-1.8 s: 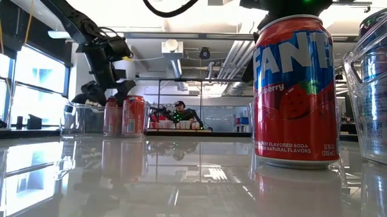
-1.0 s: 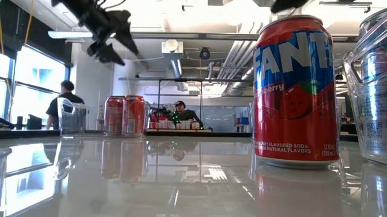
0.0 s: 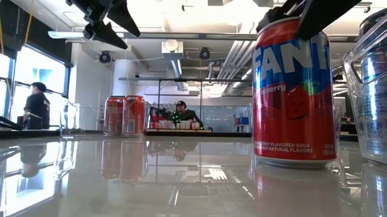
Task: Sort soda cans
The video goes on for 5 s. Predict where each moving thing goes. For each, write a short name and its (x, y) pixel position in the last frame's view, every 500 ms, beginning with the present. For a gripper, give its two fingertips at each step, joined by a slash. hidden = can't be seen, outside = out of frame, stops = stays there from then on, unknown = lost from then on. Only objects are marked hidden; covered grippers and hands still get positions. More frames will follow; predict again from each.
red Fanta can: (294, 93) (214, 86) (167, 96) (152, 109) stops
robot's left gripper: (127, 48)/(139, 36) (124, 39)/(135, 24) (113, 41)/(123, 27) (116, 60)/(124, 43) (125, 66)/(129, 52) (129, 81)/(143, 81) (106, 77)/(120, 78) (130, 91)/(140, 95) (125, 97)/(137, 104) (114, 79)/(126, 82) (123, 93)/(137, 99)
robot's right gripper: (301, 46)/(264, 73) (224, 56)/(213, 69) (153, 77)/(160, 85) (145, 81)/(154, 91) (155, 56)/(166, 64) (169, 113)/(182, 119) (173, 114)/(183, 120) (173, 110)/(187, 112) (172, 111)/(182, 113) (180, 115)/(191, 113) (167, 121)/(173, 122)

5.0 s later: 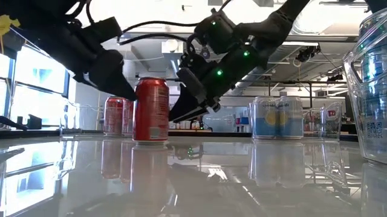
red Fanta can: (151, 110) (146, 110) (145, 111) (145, 111) (142, 102) (127, 66) (104, 70) (110, 94) (112, 106) (113, 110) (114, 114)
robot's left gripper: (123, 93)/(137, 99) (111, 79)/(124, 81) (141, 77)/(154, 71) (146, 92)/(162, 90) (147, 100)/(161, 99) (128, 42)/(140, 39) (102, 67)/(116, 68) (107, 85)/(121, 85) (111, 101)/(126, 102) (109, 105)/(125, 106) (111, 108)/(128, 108)
robot's right gripper: (167, 121)/(173, 122) (170, 126)/(174, 126) (196, 141)/(200, 139) (223, 104)/(227, 101) (234, 83)/(237, 81) (261, 51)/(265, 50) (263, 63)/(268, 61) stops

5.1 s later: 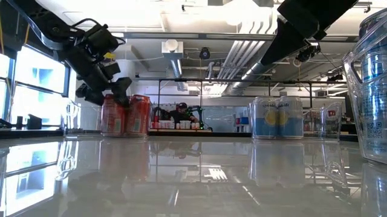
red Fanta can: (114, 115) (113, 115) (113, 115) (113, 115) (114, 115) (116, 115) (120, 114) (131, 113) (142, 110) stops
red Fanta can: (138, 115) (136, 116) (136, 116) (136, 116) (137, 116) (140, 116) (144, 115) (159, 114) (174, 111) stops
clear plastic bin: (108, 119) (108, 119) (108, 119) (108, 119) (108, 119) (110, 119) (112, 118) (122, 117) (134, 116) stops
robot's left gripper: (111, 109)/(128, 108) (112, 83)/(125, 83) (85, 97)/(84, 102) (85, 111)/(82, 116) (89, 116)/(88, 116) (94, 116)/(94, 116) (97, 116)/(97, 116) (110, 115)/(110, 115) (112, 111)/(112, 111) (110, 111)/(102, 112) (99, 93)/(93, 94)
robot's right gripper: (263, 63)/(267, 62) (262, 62)/(267, 61) (255, 56)/(259, 55) (255, 56)/(259, 56) (255, 56)/(259, 56) (255, 56)/(259, 56) (245, 57)/(248, 57) (235, 56)/(238, 57) (235, 56)/(238, 57) (235, 56)/(238, 57) (212, 69)/(216, 71)

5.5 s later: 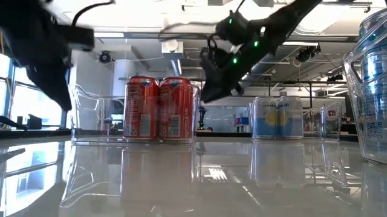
red Fanta can: (141, 108) (132, 110) (122, 111) hidden hidden hidden hidden hidden hidden hidden hidden
red Fanta can: (176, 109) (158, 109) (140, 109) (140, 111) (141, 112) stops
clear plastic bin: (134, 115) (138, 115) (141, 115) (145, 116) (148, 117) stops
robot's left gripper: (69, 110)/(69, 110) (80, 116)/(80, 116) (91, 112)/(91, 112) (112, 117)/(112, 117) (126, 111)/(126, 111) (126, 91)/(126, 91) (122, 86)/(122, 86) (120, 79)/(120, 79) (118, 80)/(118, 80) (121, 90)/(121, 90) (120, 91)/(120, 91)
robot's right gripper: (198, 100)/(203, 102) (194, 110)/(199, 112) (189, 107)/(193, 110) (186, 108)/(190, 111) (173, 118)/(178, 120) (160, 123)/(166, 125) (156, 120)/(162, 122) (182, 95)/(187, 95) (304, 67)/(306, 67) (321, 97)/(324, 93) (320, 122)/(321, 114)

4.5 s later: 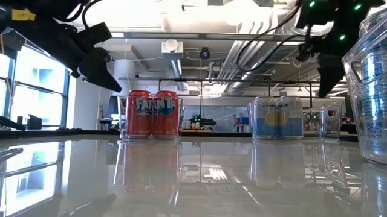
clear plastic bin: (295, 121) (295, 121) (294, 120) (282, 116) (277, 119) (277, 119) (275, 119) (265, 118) (256, 116) (253, 118) (253, 118)
white and blue Spindrift can: (265, 118) (265, 118) (262, 117) (247, 115) (243, 118) (243, 118) (241, 118) (228, 115) (215, 113) stops
white and blue Spindrift can: (290, 118) (290, 118) (287, 116) (269, 113) (260, 116) (260, 116) (259, 116) (253, 113) (247, 111) stops
robot's right gripper: (321, 97)/(324, 93) (320, 122)/(321, 114) (311, 128)/(311, 128) (265, 111)/(265, 111) (259, 119)/(260, 119) (258, 120)/(262, 119) (258, 124)/(258, 124) (258, 122)/(258, 122) (274, 121)/(274, 121) (281, 122)/(273, 121) (293, 103)/(283, 104)

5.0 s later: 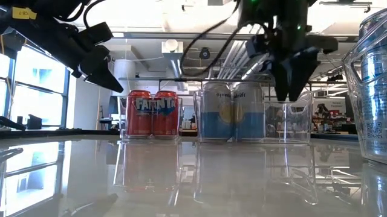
clear plastic bin: (253, 118) (253, 118) (253, 118) (250, 118) (244, 118) (242, 118) (242, 118) (242, 118) (240, 118) (230, 118) (223, 118)
white and blue Spindrift can: (249, 112) (249, 112) (249, 112) (249, 112) (249, 113) (249, 113) (249, 113) (249, 113) (247, 113) (242, 114) (238, 115)
white and blue Spindrift can: hidden hidden hidden hidden (206, 115) (206, 115) (206, 115) (206, 115) (205, 115) (200, 115) (197, 115)
robot's left gripper: (122, 90)/(122, 90) (122, 90)/(122, 90) (122, 90)/(122, 90) (122, 90)/(122, 90) (126, 88)/(126, 88) (145, 64)/(144, 63) (190, 69)/(184, 74) (199, 97)/(190, 104) (197, 104)/(194, 106) (195, 105)/(195, 106) (199, 102)/(199, 103)
robot's right gripper: (293, 103)/(283, 104) (291, 79)/(295, 78) (284, 110)/(292, 110) (274, 118)/(274, 118) (258, 115)/(259, 115) (259, 108)/(262, 107) (278, 58)/(280, 64) (298, 20)/(296, 32) (309, 15)/(306, 28) (308, 18)/(305, 31) (308, 17)/(304, 30)

